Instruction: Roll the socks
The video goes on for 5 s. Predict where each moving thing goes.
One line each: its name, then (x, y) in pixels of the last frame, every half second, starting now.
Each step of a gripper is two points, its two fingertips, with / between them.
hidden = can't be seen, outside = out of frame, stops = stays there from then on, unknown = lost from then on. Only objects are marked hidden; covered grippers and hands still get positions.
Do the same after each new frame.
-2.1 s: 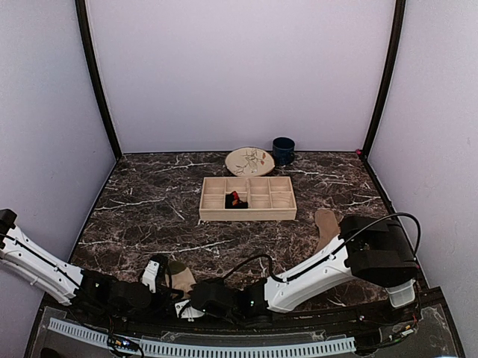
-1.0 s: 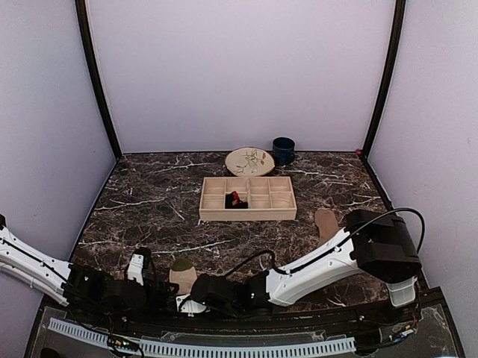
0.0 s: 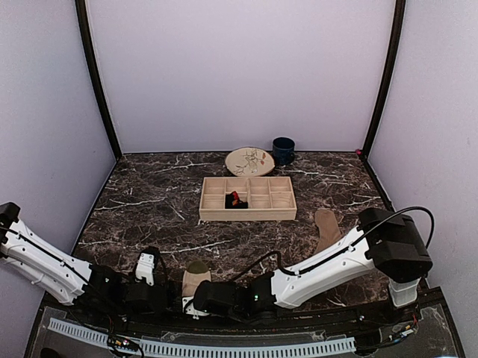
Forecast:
robot's left gripper: (154, 279)/(181, 284) (156, 276)/(183, 280) (158, 278)/(182, 285) (164, 279)/(186, 290) (174, 283)/(194, 301) (179, 283)/(199, 302) (188, 285)/(201, 298) (193, 290)/(200, 296) (192, 291)/(196, 295) stops
robot's right gripper: (206, 303)/(206, 299) (204, 304)/(204, 300) (202, 301)/(202, 297) (203, 299)/(203, 296) (204, 299)/(204, 296) (204, 301)/(204, 297) (206, 300)/(206, 297) (206, 300)/(206, 296) (205, 301)/(205, 294) (210, 296)/(212, 284) (220, 293)/(222, 278)

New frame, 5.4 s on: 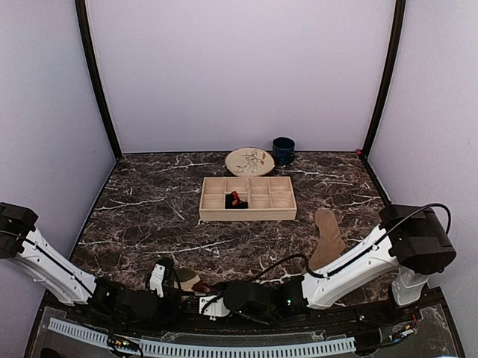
beige sock with olive toe: (190, 283) (190, 284) (188, 286) (187, 287) (183, 286) (180, 284) (185, 281) (191, 279) stops
robot's left gripper: (190, 295)/(194, 296) (190, 296)/(194, 298) (189, 298)/(194, 300) (188, 300)/(192, 301) (183, 299)/(188, 301) (171, 291)/(185, 296) (160, 279)/(176, 282) (158, 279)/(176, 282) (164, 281)/(182, 288) (175, 282)/(191, 293) (175, 283)/(194, 298)
robot's right gripper: (210, 305)/(211, 287) (207, 305)/(207, 285) (199, 306)/(198, 287) (194, 307)/(191, 289) (193, 302)/(191, 290) (189, 289)/(189, 283) (193, 281)/(193, 276) (208, 281)/(209, 277) (200, 289)/(201, 285) stops

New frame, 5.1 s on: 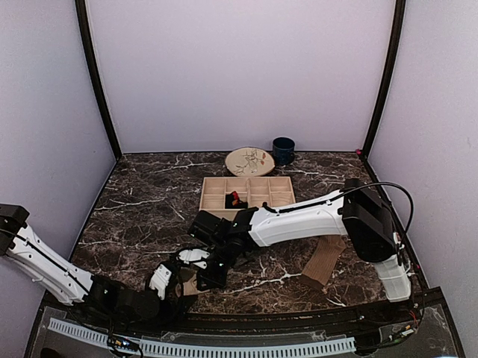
beige sock with olive toe: (190, 283) (190, 283) (190, 284) (190, 284) (192, 286) (201, 287) (225, 286) (234, 288) (235, 288) (236, 289) hidden
robot's left gripper: (178, 282)/(197, 297) (182, 281)/(200, 297) (184, 284)/(198, 296) (193, 289)/(196, 292) (192, 289)/(195, 291) (198, 288)/(201, 289) (226, 284)/(228, 286) (235, 283)/(237, 284) (231, 288)/(233, 289) stops
robot's right gripper: (202, 291)/(202, 288) (201, 292)/(202, 289) (201, 295)/(201, 292) (201, 295)/(202, 291) (202, 299)/(205, 287) (223, 294)/(228, 281) (247, 283)/(254, 269) (249, 301)/(253, 282) (245, 297)/(249, 277) (241, 296)/(243, 276) (238, 296)/(238, 286)

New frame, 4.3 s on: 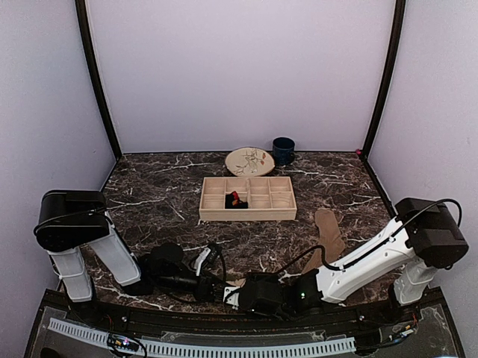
beige sock with olive toe: (236, 289) hidden hidden hidden (202, 286) (203, 285) (202, 285) (202, 287) (202, 289) (206, 289) (211, 289)
robot's left gripper: (231, 289)/(232, 290) (230, 290)/(232, 291) (230, 290)/(231, 292) (217, 279)/(226, 284) (193, 262)/(206, 267) (183, 266)/(195, 271) (188, 274)/(200, 282) (189, 275)/(200, 285) (192, 281)/(202, 292) (202, 286)/(208, 293) (210, 288)/(212, 290)
robot's right gripper: (242, 297)/(245, 276) (239, 296)/(240, 280) (237, 295)/(237, 289) (228, 291)/(229, 286) (219, 293)/(219, 288) (218, 291)/(219, 287) (217, 292)/(217, 289) (215, 295)/(215, 292) (216, 296)/(216, 293) (219, 298)/(219, 295) (222, 300)/(223, 293)

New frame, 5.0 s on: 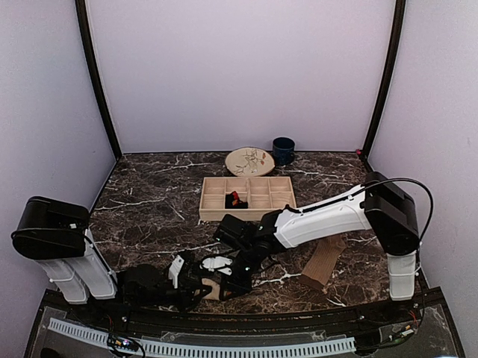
beige sock with olive toe: (211, 289) (213, 289) (215, 291) (215, 291) (213, 288) (210, 286) hidden hidden hidden (201, 276) (208, 265)
robot's left gripper: (209, 288)/(212, 290) (211, 288)/(213, 289) (211, 288)/(213, 289) (211, 286)/(213, 287) (208, 287)/(210, 288) (208, 287)/(209, 288) (208, 288)/(209, 288) (206, 286)/(208, 287) (200, 278)/(210, 280) (189, 265)/(202, 265) (174, 261)/(188, 259)
robot's right gripper: (222, 300)/(223, 294) (225, 296)/(227, 283) (232, 296)/(235, 277) (233, 300)/(241, 267) (223, 300)/(225, 271) (217, 300)/(216, 277) (215, 298)/(214, 280) (214, 293)/(213, 283) (213, 288)/(213, 281) (210, 283)/(210, 278) (211, 280)/(212, 275)

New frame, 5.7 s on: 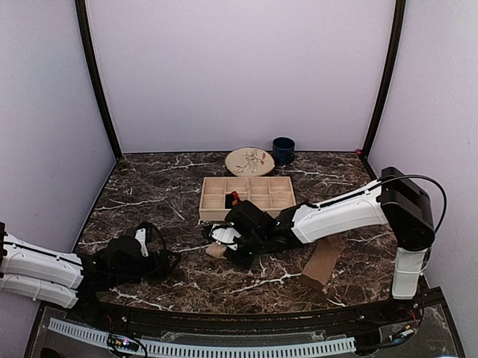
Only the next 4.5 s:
beige sock with olive toe: (217, 251) (220, 229) (223, 207) (226, 185) (221, 190) (216, 195) (213, 199) (214, 197) (213, 200) (211, 204)
robot's left gripper: (165, 258)/(180, 256) (166, 255)/(181, 253) (174, 250)/(190, 248) (177, 240)/(193, 239) (177, 233)/(192, 231) (186, 213)/(200, 208) (187, 208)/(200, 201) (196, 201)/(209, 194) (194, 201)/(208, 193) (187, 203)/(203, 194)
robot's right gripper: (226, 255)/(228, 251) (219, 196)/(222, 192) (235, 174)/(237, 170) (230, 186)/(232, 183) (220, 196)/(221, 192) (219, 197)/(220, 194) (215, 201)/(216, 198) (217, 202)/(218, 199) (215, 208)/(216, 206) (213, 223)/(214, 221)

